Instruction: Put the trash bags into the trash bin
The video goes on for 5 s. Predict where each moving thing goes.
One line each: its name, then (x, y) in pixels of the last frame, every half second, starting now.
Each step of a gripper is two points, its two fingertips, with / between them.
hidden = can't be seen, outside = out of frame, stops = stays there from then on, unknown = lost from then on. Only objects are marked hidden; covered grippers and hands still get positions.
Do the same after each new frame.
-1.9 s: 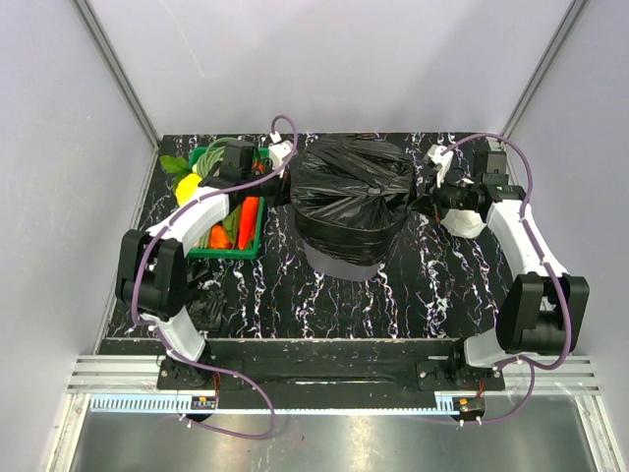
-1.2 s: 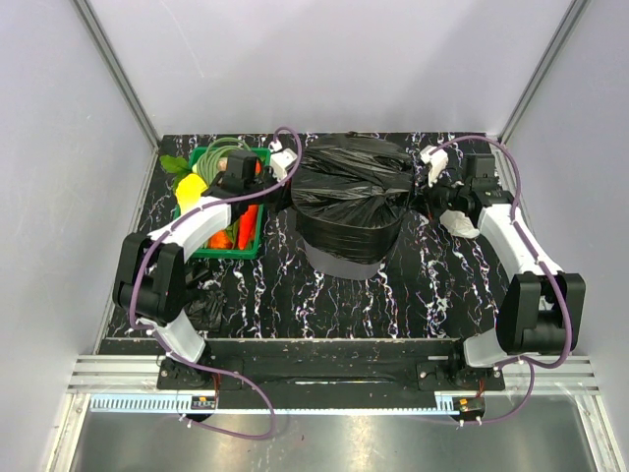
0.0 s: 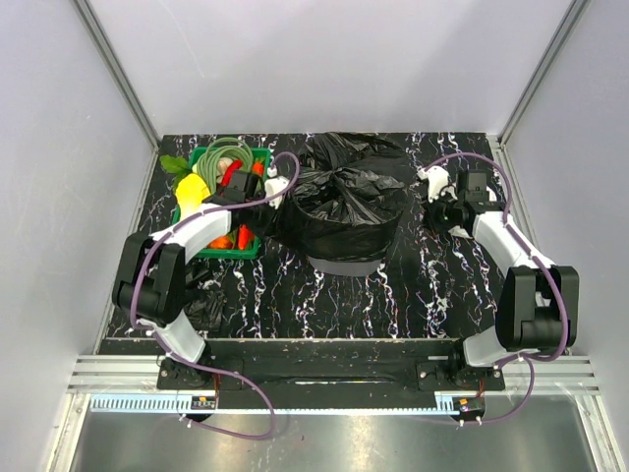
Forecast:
left gripper: (277, 233)/(280, 228) (265, 212)/(272, 194) (265, 193)/(278, 175) (256, 263)/(261, 256) (250, 269)/(257, 260) (245, 276)/(253, 263) (247, 293)/(254, 280) (237, 271)/(248, 254) (284, 199)/(304, 178) (352, 209)/(371, 197) (355, 220)/(371, 213)
right gripper: (431, 233)/(423, 222) (433, 222)/(426, 212) (431, 222)/(415, 210) (432, 228)/(416, 217) (429, 244)/(409, 235) (426, 260)/(402, 253) (427, 265)/(401, 259) (429, 267)/(405, 261) (430, 258)/(409, 248) stops

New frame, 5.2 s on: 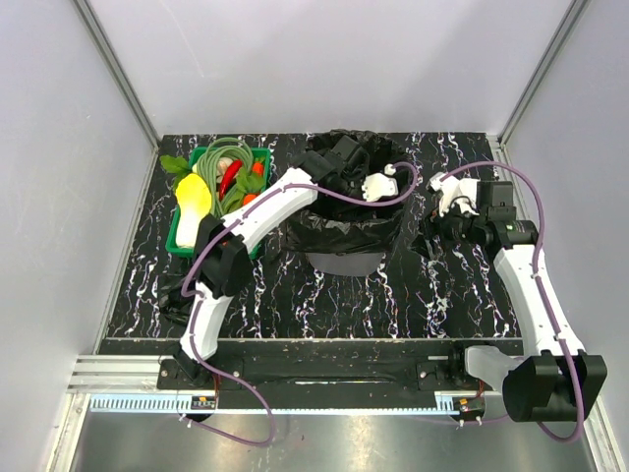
black plastic bin liner: (349, 193) (350, 192) (353, 191) (354, 191) (356, 194) (359, 197) stops
left gripper: (356, 220)/(371, 214) (354, 224)/(369, 219) (352, 228)/(367, 224) (350, 231)/(364, 226) (348, 234)/(362, 230) (346, 237)/(361, 233) (348, 235)/(363, 231) (349, 231)/(364, 227) (350, 227)/(367, 220) (349, 215)/(371, 203) (327, 185)/(351, 161)
right gripper: (432, 260)/(411, 249) (432, 262)/(410, 252) (431, 264)/(410, 253) (431, 265)/(409, 255) (430, 266)/(409, 256) (431, 266)/(410, 256) (437, 257)/(417, 244) (455, 224)/(437, 206) (450, 199)/(428, 183) (447, 193)/(426, 178) (452, 184)/(433, 169)

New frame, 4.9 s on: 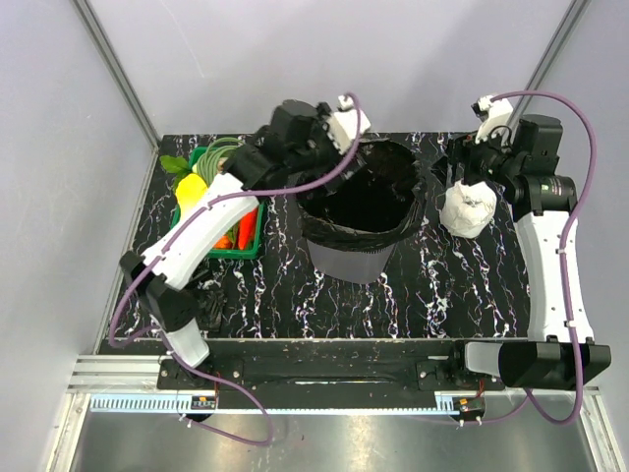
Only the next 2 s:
left gripper: (335, 187)/(362, 164) (265, 169)/(272, 134) (221, 157)/(214, 117) stops
right gripper: (451, 185)/(431, 170) (461, 176)/(445, 162) (470, 168)/(456, 156) (474, 164)/(463, 154) (475, 164)/(464, 154)

